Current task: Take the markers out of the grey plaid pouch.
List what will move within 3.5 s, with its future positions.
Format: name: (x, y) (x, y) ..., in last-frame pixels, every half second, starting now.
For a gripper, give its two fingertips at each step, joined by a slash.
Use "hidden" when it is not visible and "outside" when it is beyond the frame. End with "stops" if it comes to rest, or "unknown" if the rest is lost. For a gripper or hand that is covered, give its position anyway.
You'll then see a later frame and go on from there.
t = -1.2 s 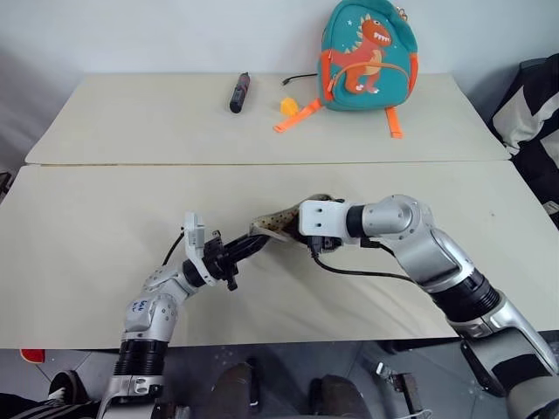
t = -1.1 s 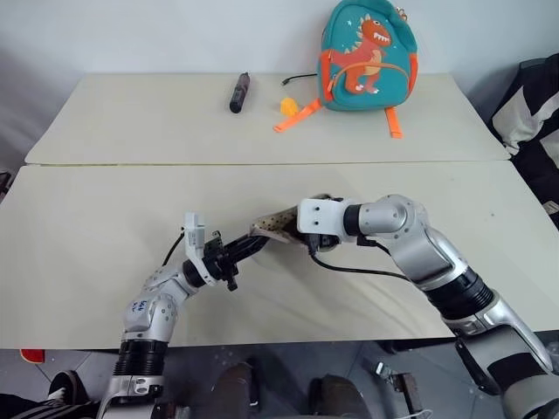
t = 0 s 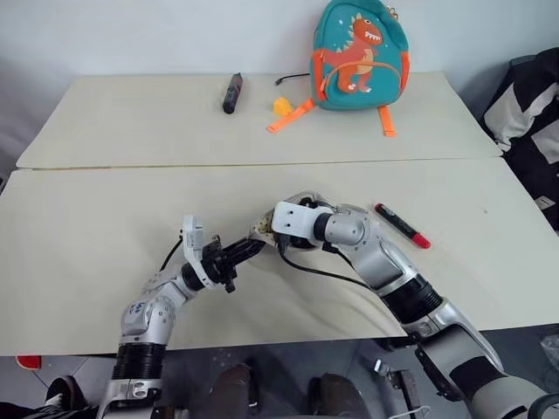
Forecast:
grey plaid pouch: (289, 223) (290, 223) (293, 223) (287, 222) (263, 213) (247, 207) (222, 200) (201, 209)
green highlighter marker: hidden hidden (311, 221) (316, 193) (368, 176) (373, 249) stops
left gripper: (264, 239)/(266, 243) (264, 235)/(266, 238) (266, 228)/(268, 231) (258, 226)/(260, 229) (224, 215)/(226, 219) (212, 214)/(214, 218) (179, 204)/(182, 208) (128, 201)/(131, 204)
right gripper: (264, 231)/(271, 221) (278, 228)/(282, 219) (297, 224)/(301, 216) (302, 194)/(311, 180) (356, 175)/(367, 163) (354, 238)/(366, 225) (334, 206)/(353, 180) (330, 230)/(345, 203)

